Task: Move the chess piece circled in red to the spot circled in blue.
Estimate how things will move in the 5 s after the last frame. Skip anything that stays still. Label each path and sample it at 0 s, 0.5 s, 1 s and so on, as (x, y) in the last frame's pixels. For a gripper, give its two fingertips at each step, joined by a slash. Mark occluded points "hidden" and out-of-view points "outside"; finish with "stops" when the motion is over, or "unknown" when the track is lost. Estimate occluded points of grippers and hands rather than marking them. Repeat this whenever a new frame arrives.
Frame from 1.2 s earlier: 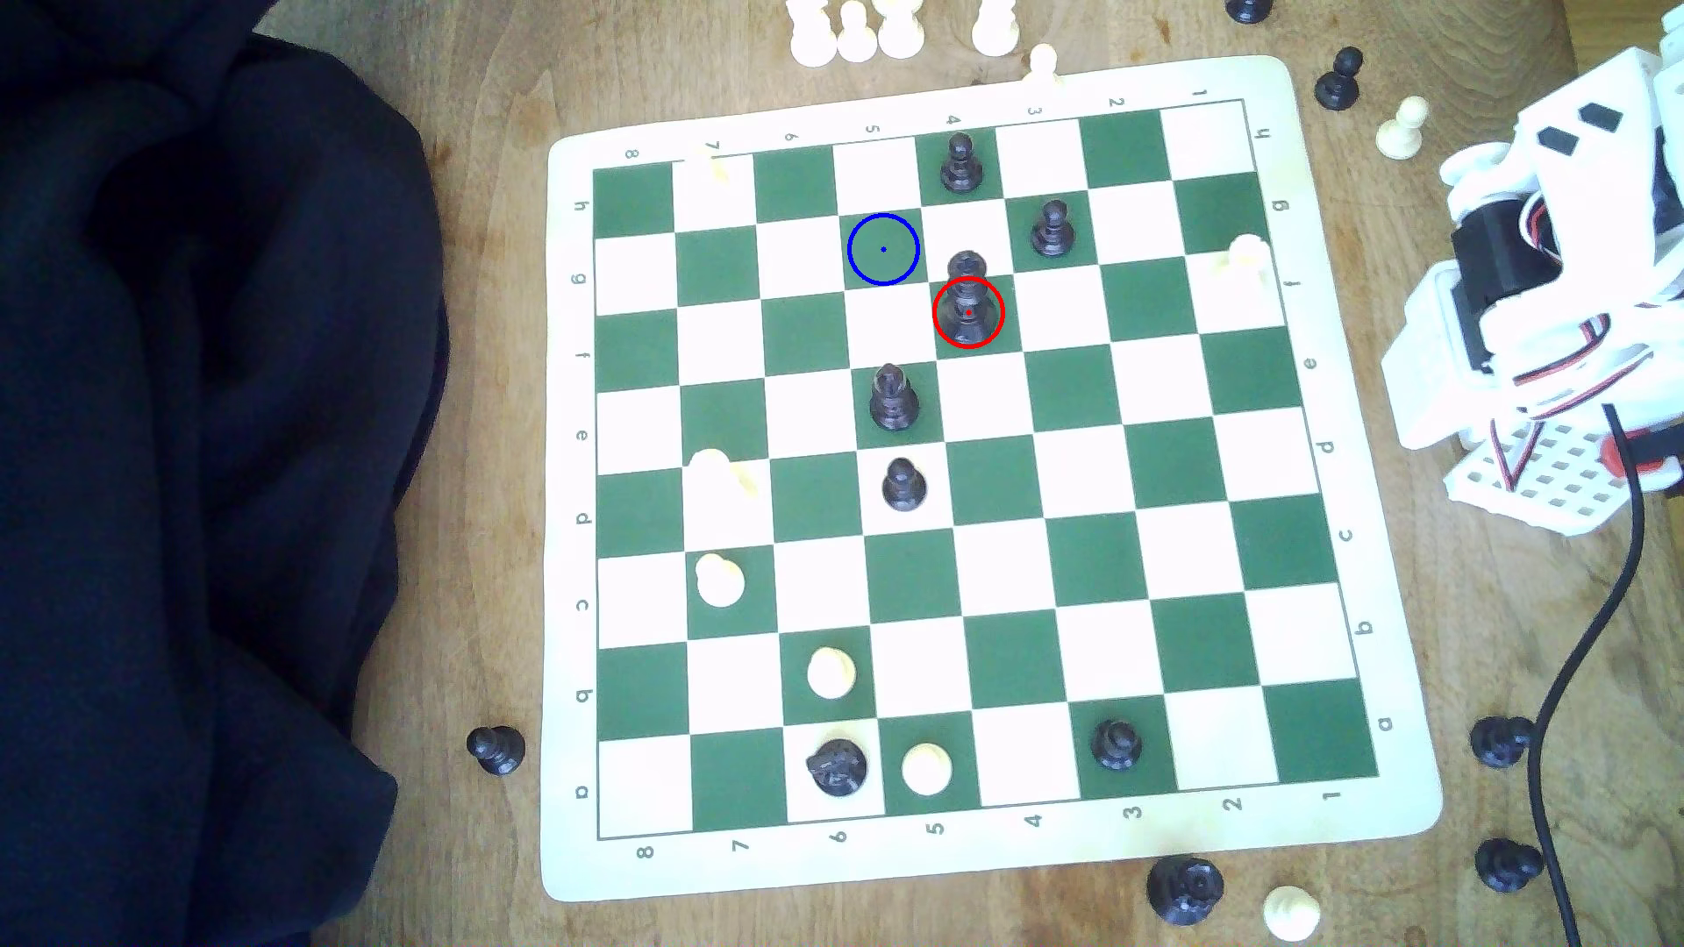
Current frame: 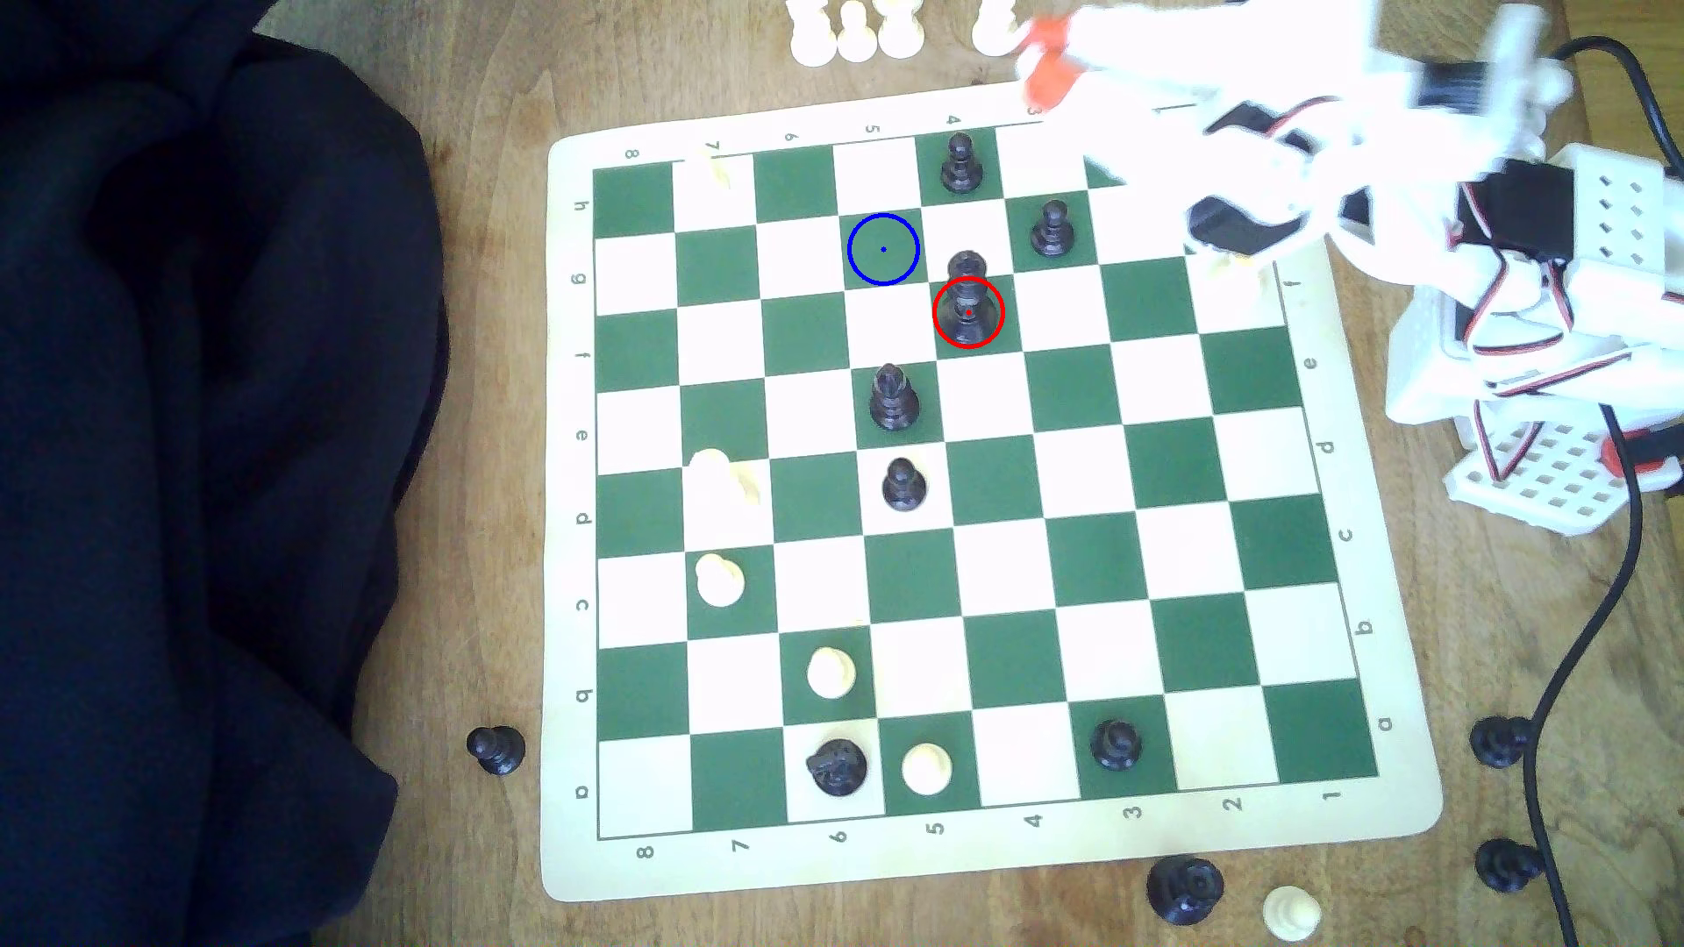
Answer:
tall black chess piece: (968, 300) (968, 300) (968, 300) (968, 300) (968, 300) (968, 300) (968, 300) (968, 300) (970, 298) (946, 274) (905, 234)
gripper: (1023, 50)/(1023, 50) (1008, 55)/(1008, 56) (1022, 136)/(1002, 201) (1018, 217)/(998, 276) (978, 233)/(958, 293) (968, 252)/(950, 305) (961, 259)/(948, 300) (964, 269)/(955, 297) (965, 264)/(958, 285) (953, 235)/(947, 257) (903, 201)/(896, 222)

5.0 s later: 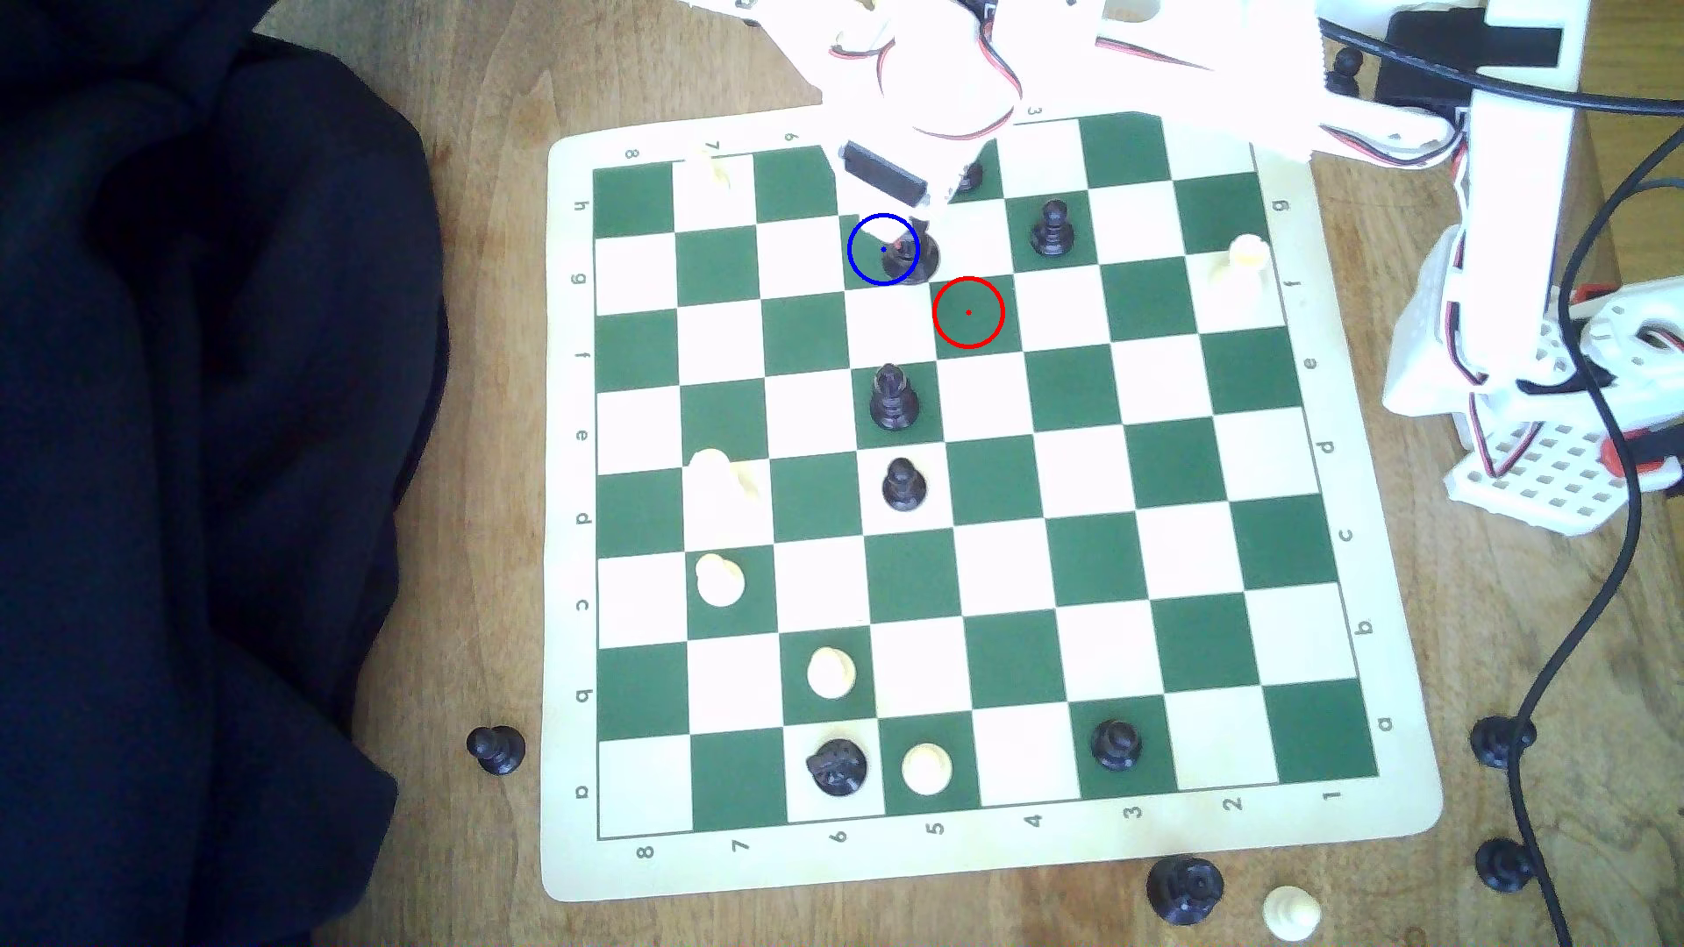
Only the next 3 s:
gripper: (903, 201)/(896, 222) (892, 194)/(884, 213) (873, 189)/(866, 208) (871, 191)/(861, 216) (914, 203)/(887, 275) (1007, 225)/(991, 309) (1138, 344)/(1138, 425)

